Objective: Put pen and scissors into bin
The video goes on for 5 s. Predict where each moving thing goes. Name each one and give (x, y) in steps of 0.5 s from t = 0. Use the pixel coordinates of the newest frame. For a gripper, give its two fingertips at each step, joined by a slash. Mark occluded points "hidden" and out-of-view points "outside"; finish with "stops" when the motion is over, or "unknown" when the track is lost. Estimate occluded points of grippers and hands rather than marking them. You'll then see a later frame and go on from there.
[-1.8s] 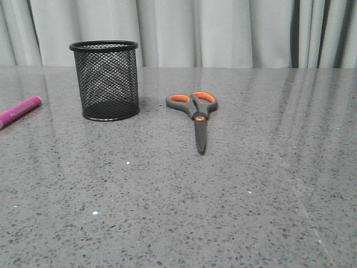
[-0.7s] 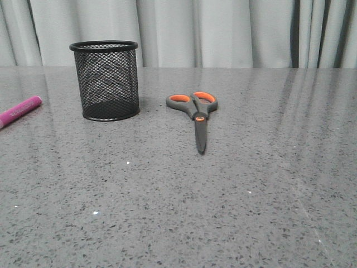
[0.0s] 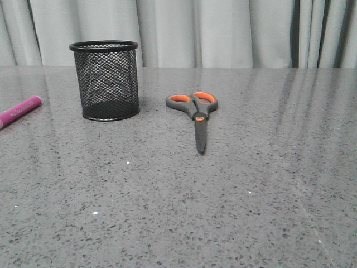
pink pen: (16, 113) (16, 113) (16, 113) (16, 113) (16, 113) (16, 113) (16, 113) (16, 113) (16, 113) (17, 111) (23, 37)
robot's left gripper: outside outside outside outside outside outside outside outside/(11, 106) (12, 130)/(37, 129) (22, 130)/(33, 129) (27, 74)/(33, 74)

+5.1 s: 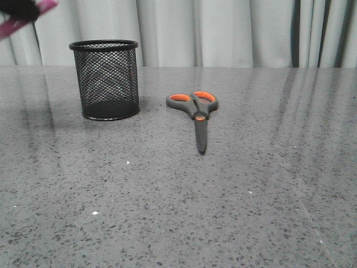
pink pen: (24, 19) (93, 0) (98, 24) (103, 49) (107, 68) stops
robot's left gripper: (38, 39)/(44, 39) outside (129, 22)/(135, 22) (133, 46)/(140, 46) outside outside outside stops
robot's right gripper: outside outside outside outside outside outside outside (327, 6)/outside (208, 59)/(237, 58) (183, 99)/(214, 96) (182, 116)/(212, 111)

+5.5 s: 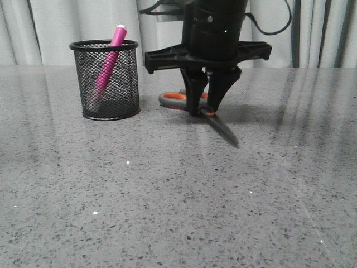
pink pen: (107, 68) (107, 68) (107, 68) (107, 68) (107, 68) (106, 68) (106, 68) (104, 69) (100, 69) (98, 69) (96, 70)
grey and orange scissors: (200, 111) (156, 55) (113, 0) (102, 0) (113, 26) (116, 35) (117, 38) (116, 40) (105, 49) (104, 49) (102, 49)
robot's right gripper: (193, 112)/(206, 109) outside outside outside (101, 4)/(116, 8) (106, 16)/(120, 20) (107, 26)/(121, 28) (101, 24)/(119, 27) outside/(123, 3) outside outside

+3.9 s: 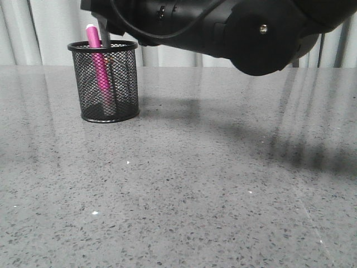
robot's right gripper: (93, 7)/(120, 12) outside outside outside stops

